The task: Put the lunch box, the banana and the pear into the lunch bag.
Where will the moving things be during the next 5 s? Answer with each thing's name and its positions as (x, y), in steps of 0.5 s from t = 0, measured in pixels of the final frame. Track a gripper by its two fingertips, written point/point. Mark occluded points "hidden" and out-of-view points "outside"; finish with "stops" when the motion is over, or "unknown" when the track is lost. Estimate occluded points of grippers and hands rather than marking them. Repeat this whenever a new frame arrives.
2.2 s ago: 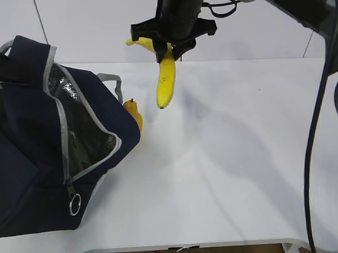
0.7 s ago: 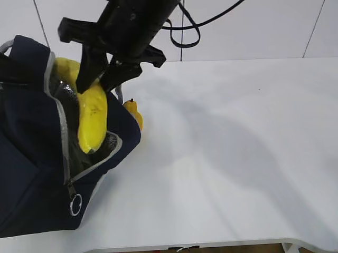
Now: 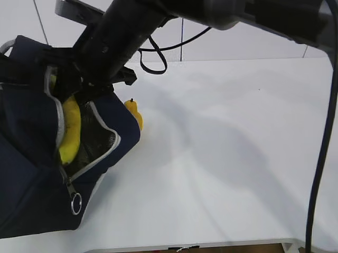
navy lunch bag: (54, 140) (54, 140) (54, 140) (52, 141) (48, 144) (44, 146) (42, 147) (40, 147) (23, 152) (11, 155) (13, 155)
pale green lunch box: (66, 155) (66, 155) (66, 155) (64, 156) (61, 156) (58, 157) (56, 157) (54, 157) hidden hidden hidden
robot's left gripper: (28, 78)/(28, 78) (28, 78)/(28, 78) (28, 78)/(28, 78) (25, 82)/(25, 82) (19, 92)/(19, 92) outside outside outside outside outside outside
robot's right gripper: (56, 96)/(74, 98) (52, 102)/(68, 103) (49, 111)/(72, 111) (53, 98)/(78, 95) (81, 66)/(104, 61) (118, 67)/(140, 58) (147, 86)/(170, 76) (155, 127)/(177, 117) (142, 112)/(164, 103) (136, 101)/(158, 92) (131, 105)/(151, 96)

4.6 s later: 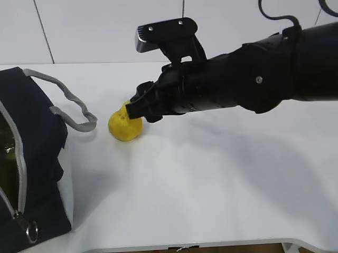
navy lunch bag: (9, 155) (13, 155) (18, 154) (22, 153) stops
robot's right gripper: (136, 104)/(157, 95) (130, 105)/(150, 96) (123, 106)/(149, 98) (124, 107)/(151, 102) (132, 126)/(158, 117) (127, 114)/(153, 105) (122, 105)/(149, 99) (120, 112)/(147, 105) (121, 111)/(147, 105) (116, 101)/(143, 96) (115, 105)/(139, 100)

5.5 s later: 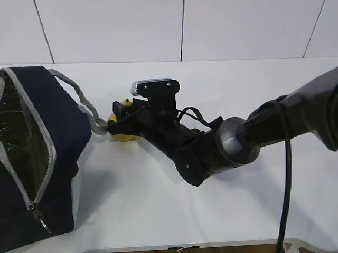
yellow pear: (125, 122) (124, 122) (123, 118) (118, 95) (111, 78) (103, 61) (79, 68) (44, 99) (38, 105) hidden hidden
navy lunch bag: (23, 153) (23, 153) (23, 153) (24, 152) (33, 149) (41, 146) (47, 144) stops
robot's right gripper: (117, 107)/(136, 103) (121, 106)/(132, 104) (121, 106)/(132, 102) (117, 76)/(129, 71) (116, 26)/(131, 21) (118, 2)/outside (45, 24)/(63, 16) (26, 80)/(42, 70) (14, 77)/(35, 64) (34, 76)/(58, 63) (118, 69)/(142, 62)

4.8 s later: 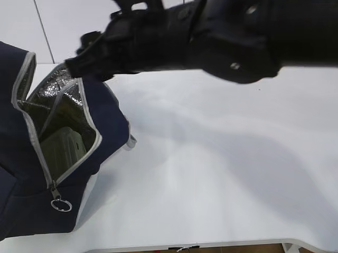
navy lunch bag: (49, 143) (49, 143) (49, 143) (49, 143) (49, 143) (48, 143) (56, 134) (111, 108) (190, 107) (190, 111) (189, 110)
pale green lunch box: (60, 157) (60, 157) (60, 157) (60, 157) (60, 157) (59, 157) (67, 149) (121, 128) (195, 124) stops
robot's left gripper: outside outside outside outside outside outside (4, 83)/(4, 83) (78, 59)/(78, 59) (158, 77)/(158, 77) (160, 69)/(160, 69) (159, 73)/(159, 72)
robot's right gripper: (89, 57)/(115, 47) (123, 82)/(150, 79) (135, 68)/(156, 74) (114, 88)/(132, 94) (109, 101)/(124, 105) (112, 104)/(115, 105) (114, 86)/(115, 86) (153, 66)/(154, 66) (223, 57)/(223, 58) (226, 61)/(227, 61) (228, 63)/(228, 63)

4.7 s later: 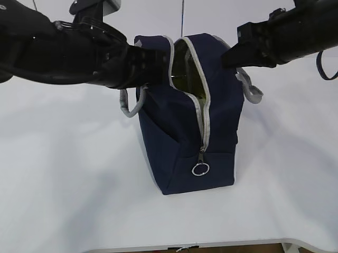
robot's left gripper: (161, 75)/(161, 75) (157, 69)/(157, 69) (157, 68)/(157, 68) (157, 69)/(157, 69) (158, 71)/(159, 71) (159, 71)/(159, 71) (159, 72)/(159, 72) (160, 73)/(160, 73) (161, 75)/(161, 75) stops
robot's right gripper: (225, 61)/(225, 61) (225, 61)/(226, 61) (226, 57)/(227, 57) (217, 51)/(229, 52) (218, 46)/(229, 45) (243, 75)/(253, 71) (273, 114)/(284, 106) (325, 154)/(337, 141) (326, 140)/outside (281, 172)/(292, 157) (245, 185)/(253, 170)

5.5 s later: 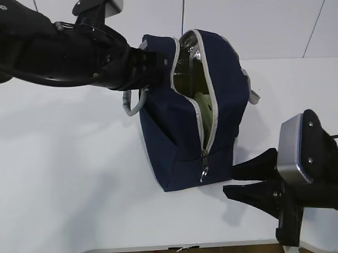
robot's left gripper: (163, 78)/(163, 78) (169, 86)/(169, 86) (171, 88)/(171, 88) (172, 89)/(172, 89) (172, 90)/(172, 90) (172, 90)/(172, 90) (172, 90)/(172, 90) (172, 91)/(172, 91) (172, 91)/(172, 91) (172, 91)/(172, 91) (168, 91)/(176, 89)
robot's right gripper: (226, 193)/(229, 174) (218, 194)/(220, 176) (213, 185)/(217, 169) (201, 187)/(207, 166) (199, 194)/(205, 174) (202, 190)/(205, 178) (202, 190)/(206, 179) (203, 189)/(205, 179) (206, 185)/(206, 184) (208, 186)/(208, 185) (222, 173)/(222, 172)

